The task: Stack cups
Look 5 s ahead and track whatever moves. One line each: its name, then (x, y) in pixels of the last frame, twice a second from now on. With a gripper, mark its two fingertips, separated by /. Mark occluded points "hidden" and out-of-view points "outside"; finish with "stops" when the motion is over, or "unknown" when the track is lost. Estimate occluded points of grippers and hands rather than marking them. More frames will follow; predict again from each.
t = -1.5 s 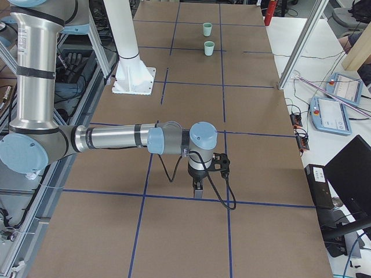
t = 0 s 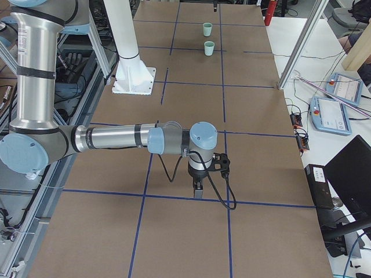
pale green cup: (207, 30) (207, 30) (207, 30) (207, 30) (207, 29) (208, 27) (211, 26) (218, 28) (216, 34) (211, 35) (211, 37)
robot's left gripper: (213, 10)/(212, 14) (209, 17)/(210, 22) (207, 20)/(207, 26) (205, 23)/(205, 27) (204, 27)/(204, 28) (204, 27)/(204, 27) (207, 24)/(207, 24) (215, 25)/(215, 26) (212, 32)/(212, 32) (207, 33)/(207, 33) (206, 35)/(206, 35)

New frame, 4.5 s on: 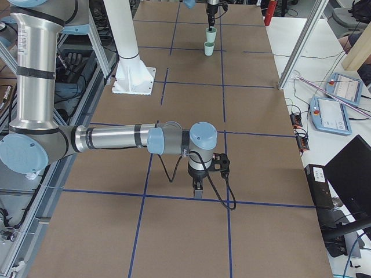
pale green cup: (211, 35) (211, 37) (210, 38) (210, 39) (210, 42) (209, 46) stops
robot's left gripper: (207, 33)/(207, 33) (206, 35)/(206, 35) (207, 35)/(207, 36) (207, 36)/(207, 37) (207, 37)/(207, 37) (206, 33)/(208, 38) (214, 22)/(214, 28) (219, 3)/(217, 9) outside stops

